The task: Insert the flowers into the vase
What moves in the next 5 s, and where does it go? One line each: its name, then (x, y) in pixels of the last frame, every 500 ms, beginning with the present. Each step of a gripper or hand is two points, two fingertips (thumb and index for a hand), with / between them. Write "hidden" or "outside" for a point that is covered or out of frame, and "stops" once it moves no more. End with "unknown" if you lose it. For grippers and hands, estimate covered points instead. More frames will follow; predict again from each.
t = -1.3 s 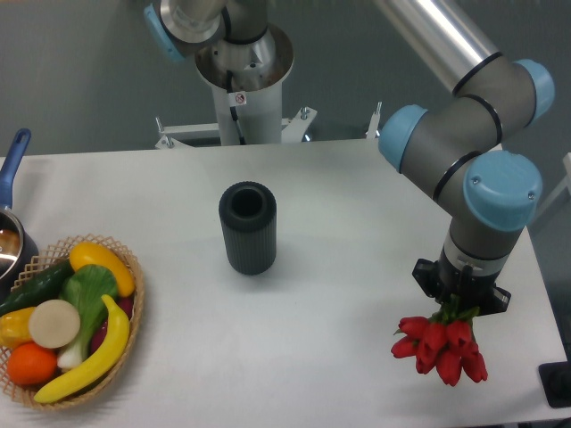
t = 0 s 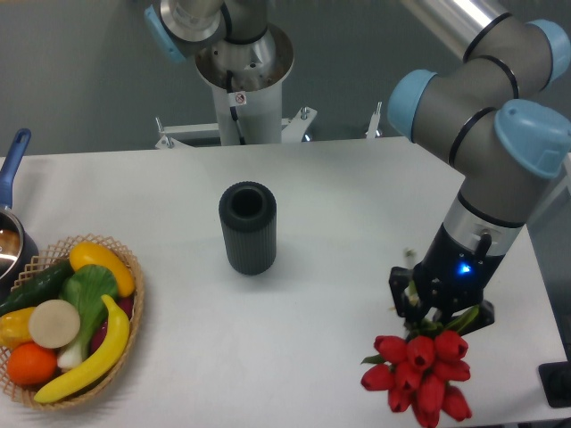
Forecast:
red tulip bouquet: (418, 366) (366, 374) (364, 291) (342, 214) (315, 150) (296, 135) (284, 138) (270, 143) (258, 152) (254, 161) (251, 168)
gripper: (424, 338)/(421, 337) (354, 371)/(350, 368) (334, 316)/(329, 312) (307, 216)/(302, 211) (298, 167)/(293, 163) (270, 156)/(266, 153) (276, 153)/(271, 149) (255, 161)/(250, 158) (252, 168)/(246, 163) (251, 177)/(240, 169) (264, 185)/(229, 159)

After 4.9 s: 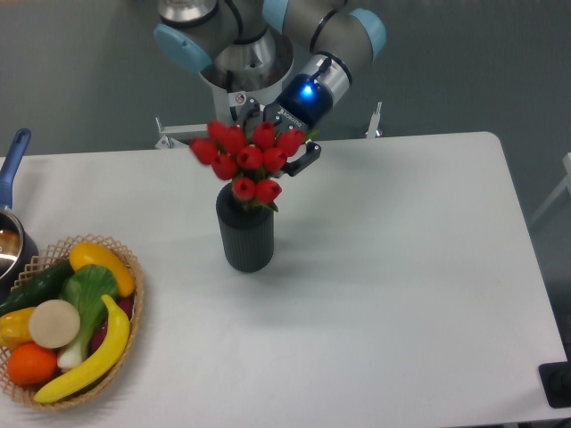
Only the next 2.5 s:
red tulip bouquet: (250, 168) (254, 171) (252, 173) (236, 171) (232, 172) (209, 204)
dark ribbed vase: (245, 226) (250, 225) (254, 224) (251, 223) (249, 225) (234, 251)
human hand: outside outside outside (215, 340)/(191, 330) (267, 264)/(213, 232) (258, 279)/(206, 251)
gripper: (262, 185)/(231, 162) (275, 185)/(230, 153) (283, 192)/(240, 161) (284, 194)/(241, 164) (337, 166)/(289, 147) (407, 144)/(357, 133)

